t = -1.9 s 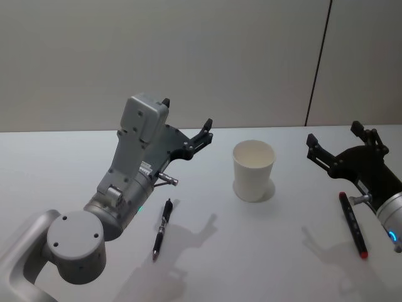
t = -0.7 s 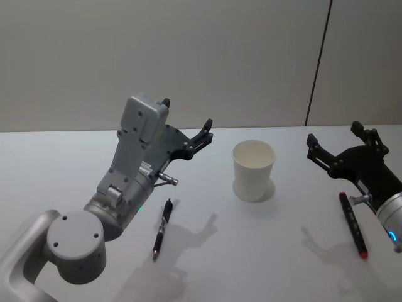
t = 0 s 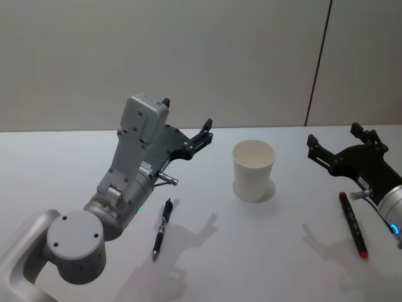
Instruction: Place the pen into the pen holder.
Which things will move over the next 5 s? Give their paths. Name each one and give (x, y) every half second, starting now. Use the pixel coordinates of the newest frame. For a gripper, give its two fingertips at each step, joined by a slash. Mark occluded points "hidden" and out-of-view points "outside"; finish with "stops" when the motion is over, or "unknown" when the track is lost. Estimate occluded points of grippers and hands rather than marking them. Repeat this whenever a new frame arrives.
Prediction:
robot's right gripper: (309, 141)/(351, 128) (307, 146)/(347, 133) (305, 156)/(344, 142) (306, 163)/(345, 148) (310, 170)/(348, 157) (313, 177)/(351, 167) (318, 184)/(356, 174) (325, 187)/(362, 177) (327, 189)/(365, 182) (326, 193)/(364, 187) (326, 195)/(364, 190)

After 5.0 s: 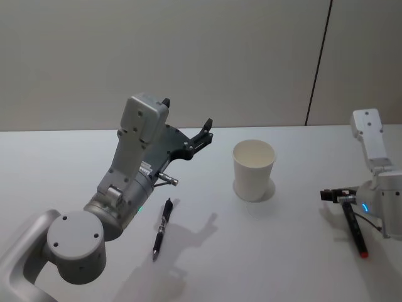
black marker with red ends: (354, 225) (354, 225) (354, 225) (354, 225) (355, 224) (351, 213) (344, 192) (335, 165) (321, 135) (300, 111) (285, 104)
robot's right gripper: (326, 195)/(364, 190) (326, 199)/(363, 193) (328, 202)/(360, 197) (338, 205)/(353, 203) (343, 205)/(351, 204) (340, 194)/(347, 193) (333, 168)/(340, 167) (324, 139)/(332, 138) (311, 109)/(319, 107) (290, 84)/(298, 82) (274, 77)/(281, 74)

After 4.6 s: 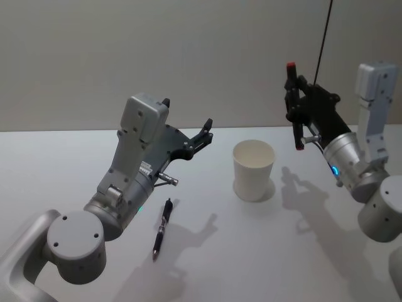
black marker with red ends: (295, 106) (282, 103) (269, 100) (265, 107) (262, 113) (258, 120) (250, 145) (248, 161) stops
robot's right gripper: (286, 81)/(294, 79) (270, 77)/(278, 74) (260, 79)/(268, 76) (254, 86)/(261, 83) (251, 94)/(258, 91) (250, 100)/(257, 98) (246, 105)/(258, 100) (238, 110)/(266, 98) (241, 110)/(276, 96) (259, 109)/(294, 96) (281, 110)/(317, 96)

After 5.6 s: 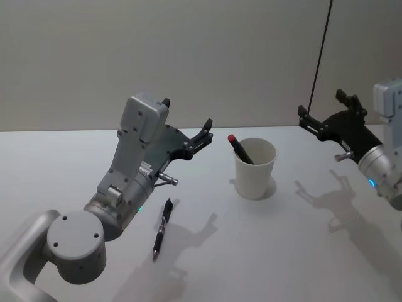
robot's left gripper: (167, 106)/(207, 127) (167, 106)/(207, 127) (167, 106)/(207, 127) (167, 106)/(207, 127) (167, 106)/(207, 127) (167, 107)/(207, 127) (164, 111)/(204, 131) (164, 130)/(203, 148) (162, 156)/(201, 169) (159, 182)/(197, 191) (152, 204)/(190, 211)
robot's right gripper: (301, 110)/(337, 94) (310, 114)/(346, 95) (316, 126)/(351, 107) (323, 137)/(358, 117) (326, 140)/(360, 121) stops

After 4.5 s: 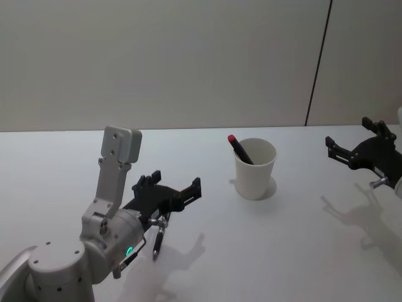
black and silver click pen: (163, 229) (163, 229) (163, 229) (163, 229) (163, 229) (163, 229) (163, 229) (163, 229) (166, 228) (169, 227) (165, 217)
robot's left gripper: (159, 182)/(197, 191) (152, 204)/(190, 211) (143, 217)/(180, 227) (140, 222)/(175, 234) (139, 224)/(174, 237) (139, 227)/(172, 241) (139, 229)/(172, 244) (146, 236)/(168, 245) (154, 247)/(161, 250) (154, 249)/(159, 251) (148, 236)/(153, 238)

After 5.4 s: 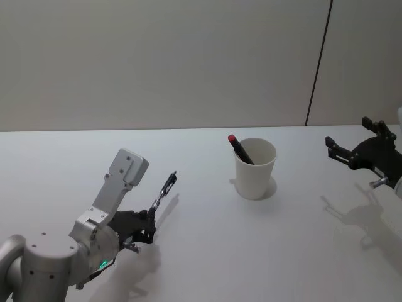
black and silver click pen: (161, 197) (174, 175) (187, 153) (204, 144) (223, 144) (239, 140) (254, 135) (269, 130) (283, 130) (293, 130) (297, 131)
robot's left gripper: (144, 217)/(149, 219) (153, 195)/(158, 198) (166, 176)/(171, 179) (183, 165)/(188, 170) (201, 166)/(205, 171) (214, 161)/(218, 166) (228, 153)/(232, 159) (243, 149)/(246, 155) (255, 149)/(258, 155) (264, 149)/(267, 155) (267, 149)/(270, 155)

